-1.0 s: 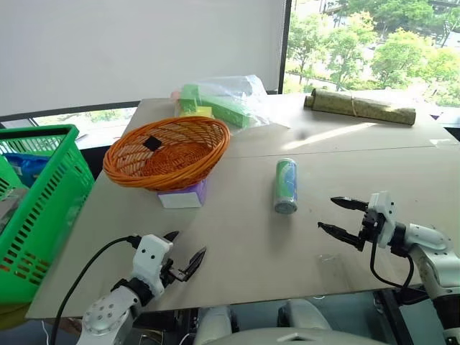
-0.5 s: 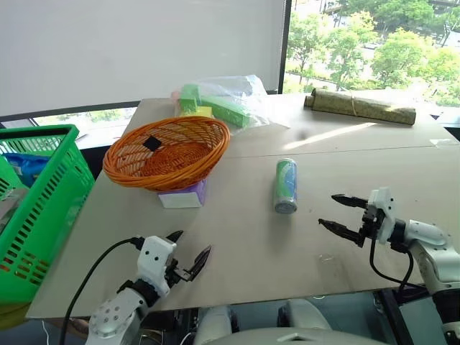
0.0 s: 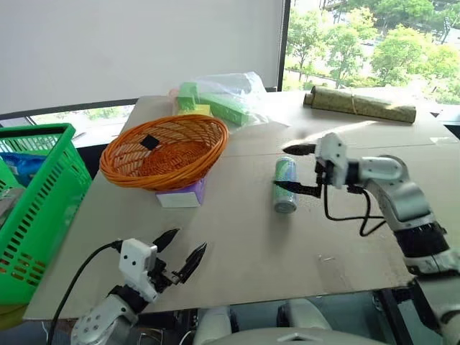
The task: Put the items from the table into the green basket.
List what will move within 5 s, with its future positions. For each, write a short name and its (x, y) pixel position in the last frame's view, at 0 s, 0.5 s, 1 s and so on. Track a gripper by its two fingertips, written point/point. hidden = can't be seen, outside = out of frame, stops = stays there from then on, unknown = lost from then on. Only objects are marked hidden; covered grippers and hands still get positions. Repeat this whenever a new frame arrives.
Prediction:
orange wicker basket: (165, 152) (188, 145) (193, 143) (244, 86) (275, 102) (307, 118) (331, 130) (334, 130) (338, 129) (356, 136) (329, 131)
purple tissue pack: (182, 183) (201, 177) (204, 175) (207, 172) (197, 176) (187, 180) (178, 185) (89, 162) (1, 140) (16, 212) hidden
green and blue drink can: (285, 185) (302, 188) (305, 189) (309, 188) (299, 187) (289, 186) (280, 185) (282, 185) (284, 185) (300, 188) (278, 185)
left gripper: (180, 229)/(207, 242) (119, 233)/(157, 241) (123, 232)/(162, 243) (156, 199)/(190, 214) (158, 194)/(194, 205) (161, 188)/(197, 197) (160, 185)/(196, 190) (80, 170)/(102, 177) (0, 155)/(9, 164) (20, 135)/(59, 129) (237, 160)/(263, 167)
right gripper: (282, 149)/(273, 182) (209, 150)/(215, 188) (214, 155)/(218, 178) (264, 115)/(257, 134) (275, 134)/(267, 158) (286, 154)/(277, 182) (293, 169)/(284, 201) (272, 146)/(263, 179) (251, 123)/(241, 157) (270, 138)/(262, 171) (328, 169)/(312, 191)

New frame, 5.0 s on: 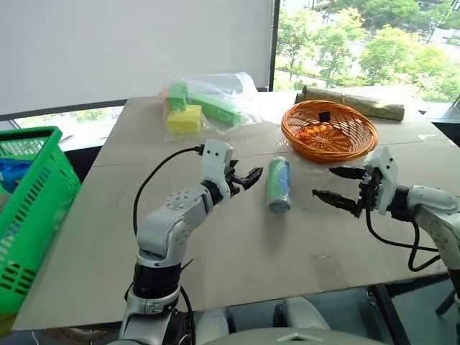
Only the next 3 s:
orange wicker basket: (329, 131) (309, 129) (297, 127) (297, 126) (297, 125) (329, 129) (358, 132)
green and blue drink can: (278, 185) (268, 184) (252, 177) (223, 160) (194, 142) (99, 157) (22, 199)
left gripper: (237, 160)/(263, 167) (249, 178)/(275, 184) (240, 179)/(263, 185) (210, 166)/(232, 172) (181, 153)/(201, 160) (81, 151)/(99, 154) (0, 165)/(11, 167)
right gripper: (328, 169)/(312, 191) (332, 178)/(314, 201) (330, 179)/(312, 203) (315, 169)/(299, 196) (300, 160)/(287, 189) (274, 136)/(266, 168) (254, 117)/(251, 152)

